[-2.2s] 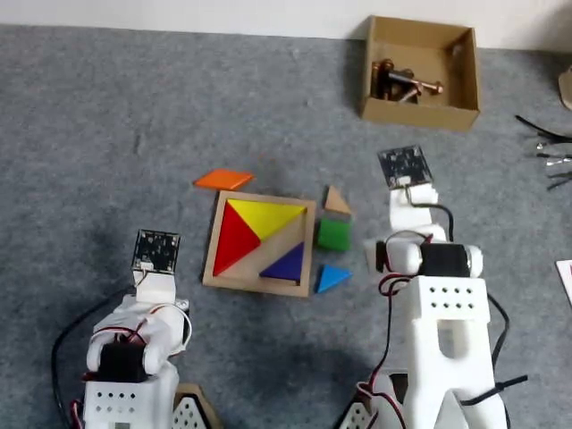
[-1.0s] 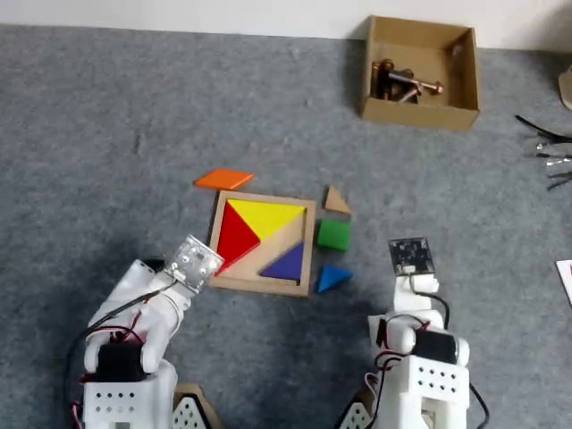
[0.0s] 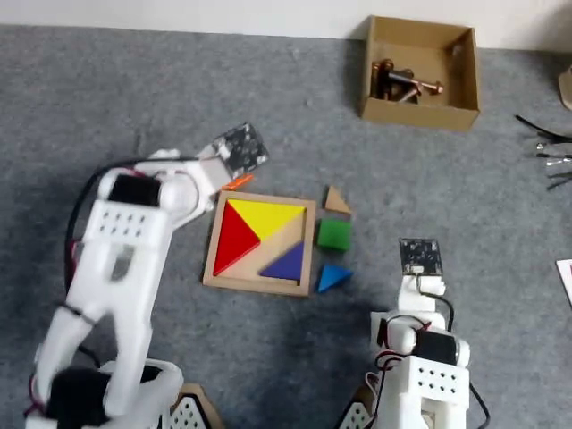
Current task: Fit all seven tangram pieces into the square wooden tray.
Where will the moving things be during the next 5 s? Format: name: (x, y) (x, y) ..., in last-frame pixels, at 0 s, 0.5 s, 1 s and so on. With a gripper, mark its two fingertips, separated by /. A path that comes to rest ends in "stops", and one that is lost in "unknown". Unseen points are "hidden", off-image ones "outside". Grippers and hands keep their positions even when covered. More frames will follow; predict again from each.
orange parallelogram: (223, 180) (223, 180) (223, 180) (223, 180) (223, 180) (223, 180) (219, 181) (197, 168) stops
left gripper: (186, 202)/(192, 209) (210, 181)/(217, 188) (209, 167)/(219, 175) (208, 165)/(232, 173) (207, 164)/(245, 172) (204, 173)/(248, 170) (202, 178)/(246, 184) (183, 164)/(225, 170) (165, 153)/(193, 175) (165, 142)/(177, 172) (172, 147)/(182, 181)

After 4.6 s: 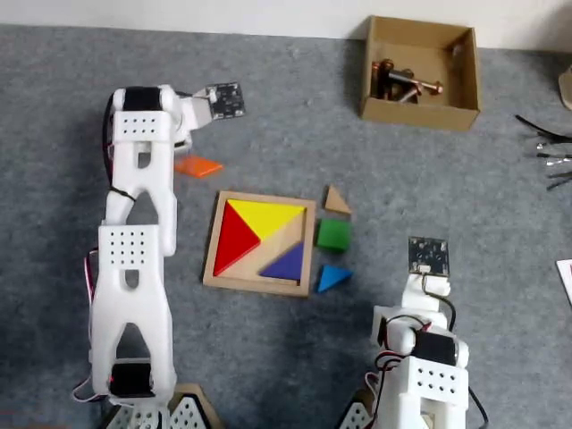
orange parallelogram: (195, 166) (196, 167) (196, 167) (194, 170) (191, 178) (189, 182) (189, 180) (207, 191) (229, 205) (262, 219) (280, 228)
left gripper: (165, 140)/(174, 172) (174, 149)/(184, 184) (180, 151)/(188, 185) (185, 156)/(190, 187) (188, 166)/(191, 193) (189, 169)/(192, 195) (189, 167)/(194, 193) (204, 181)/(215, 204) (223, 199)/(241, 218) (253, 213)/(276, 228) (270, 221)/(295, 233)

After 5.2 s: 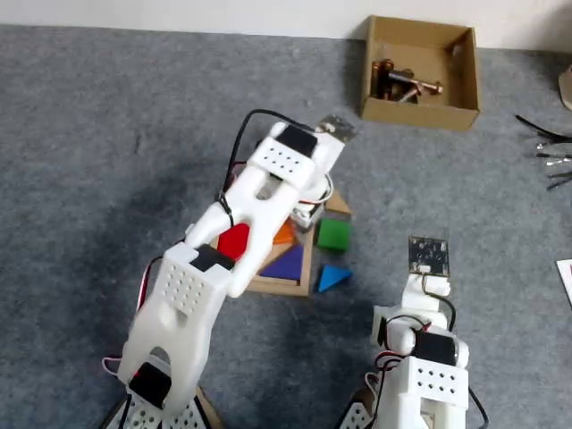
orange parallelogram: (282, 230) (283, 232) (283, 235) (281, 238) (281, 239) (284, 238) (295, 234) (297, 232) (294, 234) stops
left gripper: (271, 223)/(297, 235) (271, 227)/(299, 235) (271, 231)/(301, 240) (269, 228)/(299, 238) (261, 232)/(287, 242) (254, 241)/(274, 251) (264, 236)/(284, 245) (273, 228)/(293, 237) (285, 234)/(306, 244) (295, 230)/(316, 240) (266, 210)/(286, 219)

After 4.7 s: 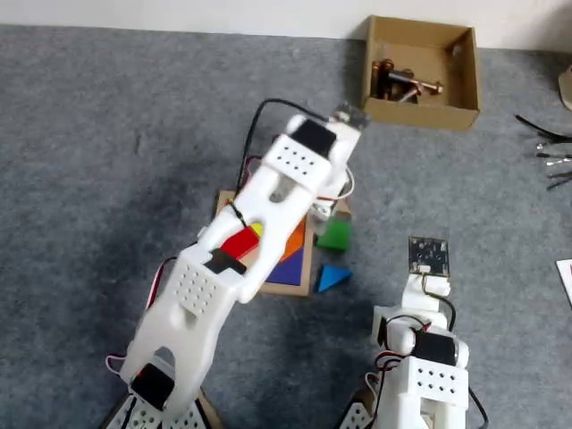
left gripper: (298, 223)/(319, 234) (245, 201)/(264, 210) (206, 207)/(224, 214) (194, 249)/(212, 256) (180, 245)/(199, 251) (158, 265)/(177, 268) (147, 286)/(163, 288) (144, 298)/(159, 298) (144, 304)/(158, 304) stops
right gripper: (391, 324)/(408, 326) (391, 323)/(409, 325) (390, 326)/(408, 326) (389, 323)/(409, 320) (388, 298)/(410, 294) (378, 283)/(401, 277) (368, 261)/(390, 251) (353, 245)/(374, 233) (343, 237)/(362, 221) (342, 237)/(358, 218) (343, 249)/(353, 224)

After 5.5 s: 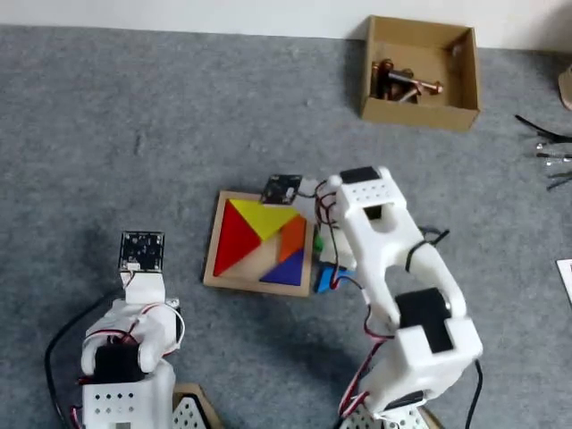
small blue triangle: (333, 277) hidden hidden hidden (315, 290) (309, 300) (309, 301) (309, 301) (308, 300) (307, 299) hidden
right gripper: (340, 263)/(348, 235) (336, 293)/(341, 263) (332, 293)/(338, 265) (330, 293)/(336, 268) (328, 295)/(333, 275) (330, 301)/(334, 276) (327, 302)/(330, 275) (317, 309)/(318, 282) (314, 310)/(313, 286) (312, 311)/(310, 288) (311, 311)/(309, 289)

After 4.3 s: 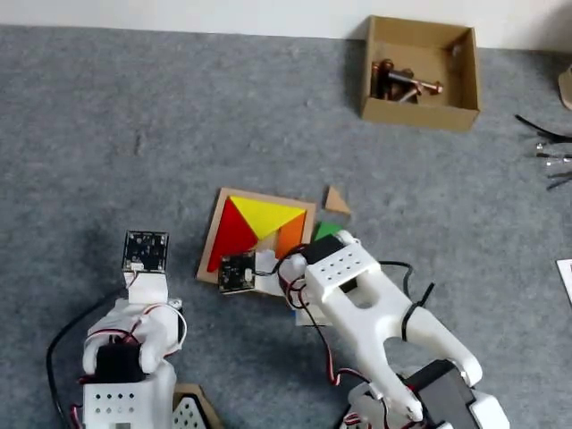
small blue triangle: (307, 299) hidden hidden hidden hidden hidden hidden (255, 266) (255, 266) (255, 266) hidden
right gripper: (312, 311)/(310, 288) (311, 311)/(310, 289) (311, 311)/(309, 290) (310, 311)/(308, 290) (296, 299)/(291, 279) (281, 287)/(274, 267) (266, 274)/(257, 256) (269, 267)/(258, 247) (270, 262)/(263, 240) (268, 267)/(264, 245) (260, 276)/(257, 255)

